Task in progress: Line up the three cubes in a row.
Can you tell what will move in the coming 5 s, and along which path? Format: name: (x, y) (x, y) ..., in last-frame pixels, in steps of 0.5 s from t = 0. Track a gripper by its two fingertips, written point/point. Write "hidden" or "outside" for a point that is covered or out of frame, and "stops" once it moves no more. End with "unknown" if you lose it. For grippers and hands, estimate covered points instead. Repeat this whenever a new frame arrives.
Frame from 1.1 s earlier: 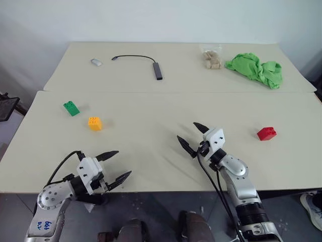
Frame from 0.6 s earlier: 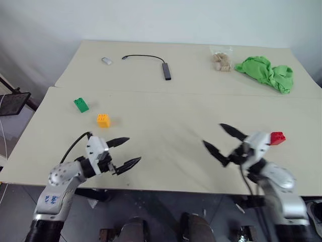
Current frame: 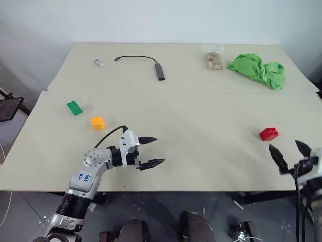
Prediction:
red cube: (269, 134) (240, 139) (210, 144) (204, 146) (197, 148) stops
green cube: (75, 108) (77, 107) (79, 106) (79, 106) (80, 105) (78, 105) (78, 105) (78, 103) (83, 103) (136, 129) (167, 144)
left gripper: (157, 139)/(165, 159) (152, 141)/(161, 162) (139, 141)/(150, 159) (92, 147)/(111, 154) (46, 152)/(71, 149) (60, 125)/(81, 122) (73, 100)/(90, 98) (74, 100)/(88, 99) (77, 102)/(88, 102) (133, 124)/(138, 131) (157, 135)/(161, 147)
right gripper: (295, 140)/(270, 144) (251, 134)/(237, 142) (208, 136)/(204, 148) (208, 131)/(203, 149) (208, 125)/(202, 149) (203, 127)/(197, 151) (199, 127)/(192, 151) (198, 125)/(191, 149) (201, 126)/(193, 150) (212, 132)/(203, 155) (217, 135)/(207, 158)

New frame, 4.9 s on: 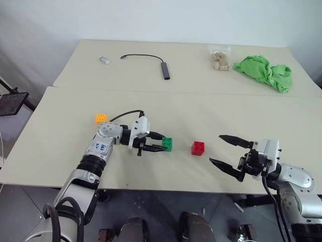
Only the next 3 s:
yellow cube: (102, 120) (101, 121) (102, 120) (103, 120) (110, 127) (122, 134) (133, 141)
left gripper: (166, 137)/(168, 148) (123, 126)/(135, 140) (76, 126)/(98, 133) (87, 122)/(109, 124) (100, 122)/(116, 127) (115, 128)/(124, 136) (130, 135)/(132, 146)
right gripper: (219, 136)/(209, 158) (208, 130)/(201, 155) (199, 123)/(193, 151) (199, 129)/(194, 155) (202, 131)/(196, 157) (206, 133)/(199, 159) (210, 135)/(202, 160)

